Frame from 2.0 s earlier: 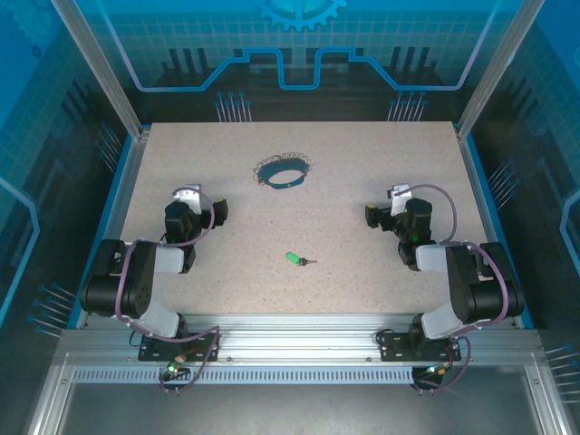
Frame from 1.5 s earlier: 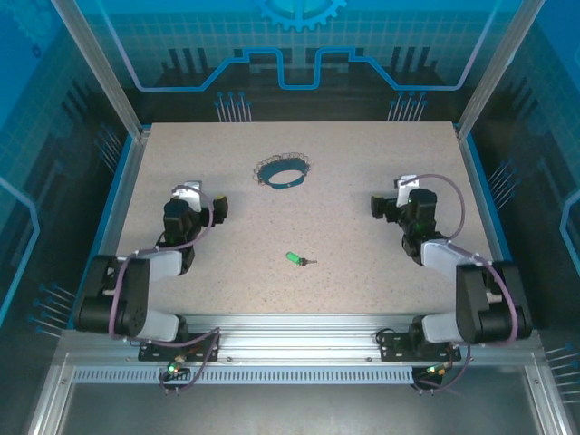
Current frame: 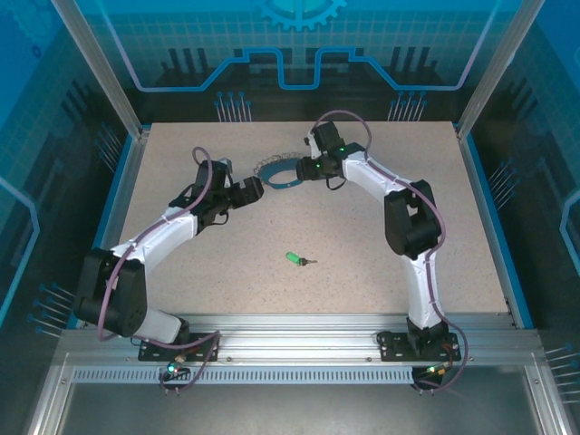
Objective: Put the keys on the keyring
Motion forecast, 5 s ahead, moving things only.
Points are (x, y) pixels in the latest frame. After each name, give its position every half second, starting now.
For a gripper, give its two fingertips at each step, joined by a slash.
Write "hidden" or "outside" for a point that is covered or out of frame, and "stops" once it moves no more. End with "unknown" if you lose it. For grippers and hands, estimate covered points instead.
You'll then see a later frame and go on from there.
large metal keyring with small rings: (283, 170) (283, 170) (283, 170) (283, 169) (284, 168) (284, 169) (284, 169) (283, 170) (283, 170) (284, 175) (285, 182)
robot's left gripper: (230, 197)/(257, 188) (231, 195)/(258, 184) (231, 194)/(258, 183) (231, 194)/(258, 183) (231, 194)/(258, 183) (231, 194)/(258, 183) (230, 191)/(257, 180) (222, 197)/(249, 187) (223, 213)/(248, 202) (228, 216)/(251, 204) (229, 218)/(252, 206)
robot's right gripper: (301, 174)/(313, 172) (296, 173)/(304, 171) (294, 171)/(303, 170) (296, 171)/(304, 170) (298, 172)/(306, 170) (300, 170)/(305, 168) (303, 172)/(304, 172) (306, 204)/(307, 204) (282, 166)/(293, 163) (284, 175)/(292, 174) (288, 182)/(294, 181)

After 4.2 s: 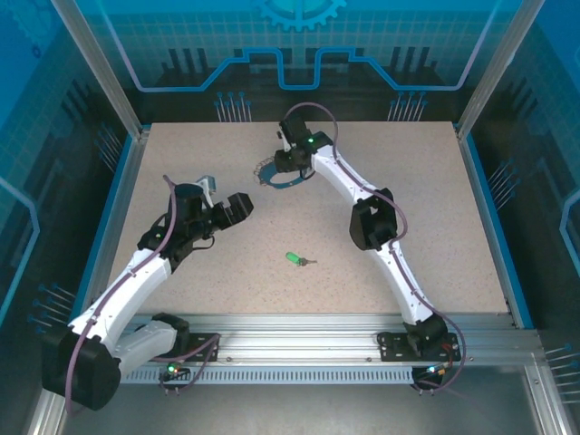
large metal keyring with small rings: (283, 170) (284, 178) (286, 185) (285, 196) (283, 209) (281, 221) stops
robot's left gripper: (225, 214)/(249, 202) (228, 217)/(252, 205) (228, 216)/(251, 206) (224, 219)/(247, 209) (226, 225)/(248, 215) (227, 226)/(249, 216) (229, 229)/(251, 219) stops
robot's right gripper: (280, 166)/(290, 164) (284, 177)/(292, 176) (289, 191)/(294, 190) (285, 219)/(290, 218) (277, 227)/(292, 223) (301, 239)/(317, 235) (295, 227)/(311, 225) (293, 207)/(308, 207) (298, 228)/(312, 225) (297, 232)/(307, 230) (297, 225)/(305, 224)

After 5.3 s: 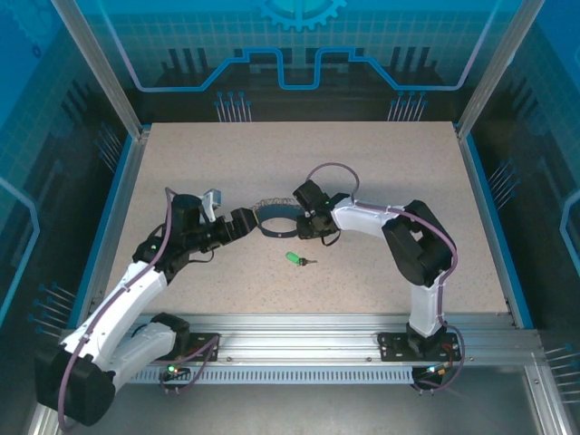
robot's left gripper: (234, 230)/(256, 219) (235, 232)/(257, 221) (240, 232)/(263, 221) (235, 225)/(259, 214) (236, 219)/(261, 208) (235, 219)/(261, 208) (236, 220)/(261, 209) (236, 220)/(261, 209) (244, 217)/(269, 208) (288, 217)/(309, 222) (303, 222)/(313, 229)
robot's right gripper: (304, 232)/(313, 230) (296, 222)/(305, 221) (301, 223)/(309, 222) (301, 221)/(311, 217) (299, 228)/(308, 221) (299, 228)/(306, 221) (300, 226)/(306, 221) (301, 226)/(306, 221) (307, 217)/(318, 213) (329, 220)/(349, 222) (350, 204)/(376, 214)

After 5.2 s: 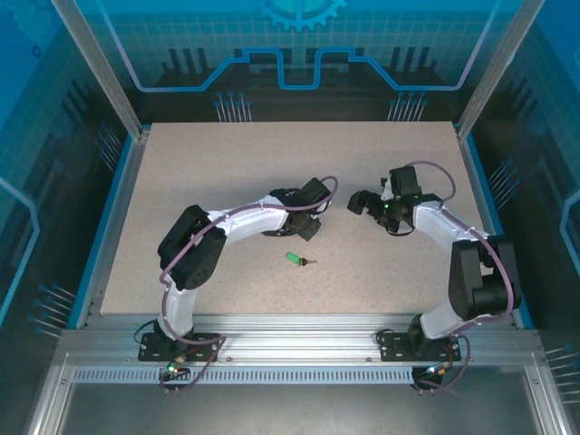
large metal keyring with small rings: (279, 217) (279, 217) (278, 217) (278, 217) (285, 221) (299, 201) (316, 181) (317, 188) (318, 195) (325, 194) (324, 190)
robot's left gripper: (302, 222)/(310, 229) (301, 224)/(308, 230) (301, 220)/(306, 224) (301, 221)/(306, 225) (303, 216)/(303, 217) (305, 167)/(305, 167) (302, 161)/(302, 161) (312, 160)/(312, 160) (319, 159)/(319, 160) (323, 157)/(323, 157) (324, 156)/(324, 157)
robot's right gripper: (352, 207)/(376, 220) (347, 211)/(370, 224) (347, 212)/(370, 224) (348, 211)/(370, 224) (349, 212)/(373, 224) (346, 190)/(368, 199) (344, 168)/(361, 172) (342, 164)/(352, 162) (333, 171)/(339, 165) (331, 167)/(336, 162) (329, 160)/(332, 157)

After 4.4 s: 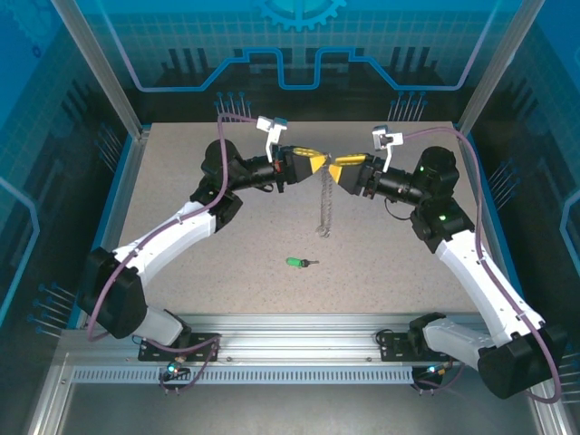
large metal keyring with small rings: (325, 195) (324, 191) (323, 186) (320, 183) (316, 182) (321, 185) (327, 184) (326, 185) (324, 191) (323, 196) (324, 196)
robot's left gripper: (323, 157)/(323, 158) (324, 157)/(324, 157) (324, 155)/(324, 155) (324, 151)/(325, 160) (314, 149)/(318, 162) (315, 151)/(319, 158) (321, 153)/(323, 157) (322, 154)/(322, 154) (322, 162)/(323, 162) stops
robot's right gripper: (331, 168)/(336, 162) (329, 162)/(333, 158) (328, 157)/(328, 156) (330, 155)/(330, 155) (331, 155)/(331, 154) (331, 154)/(331, 154) (331, 155)/(331, 154) (331, 155)/(331, 154) (358, 152)/(367, 147) (349, 167)/(356, 157) (340, 167)/(345, 160)

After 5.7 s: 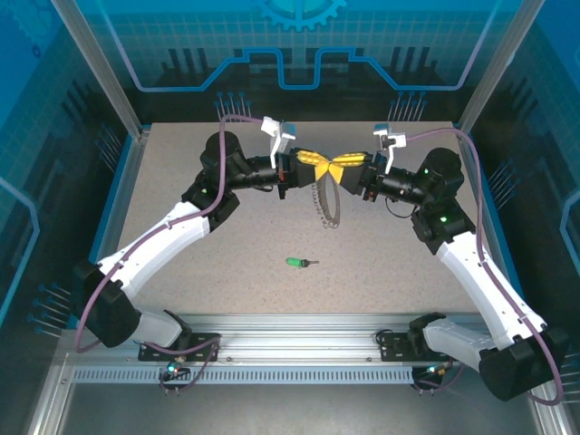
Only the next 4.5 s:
large metal keyring with small rings: (326, 192) (324, 191) (324, 189) (326, 187) (328, 186) (328, 187) (327, 188) (325, 194) (321, 195) (318, 205)
robot's left gripper: (328, 164)/(328, 165) (329, 160)/(329, 161) (321, 150)/(327, 162) (311, 141)/(315, 149) (319, 145)/(322, 152) (326, 147)/(328, 151) (329, 149)/(329, 150) (327, 159)/(327, 160) (318, 163)/(319, 164) (322, 175)/(322, 175)
robot's right gripper: (332, 167)/(334, 162) (333, 163)/(333, 163) (333, 161)/(334, 161) (335, 153)/(335, 153) (335, 154)/(335, 153) (335, 154)/(335, 154) (335, 153)/(336, 153) (360, 163)/(375, 154) (353, 178)/(368, 168) (344, 182)/(349, 174)

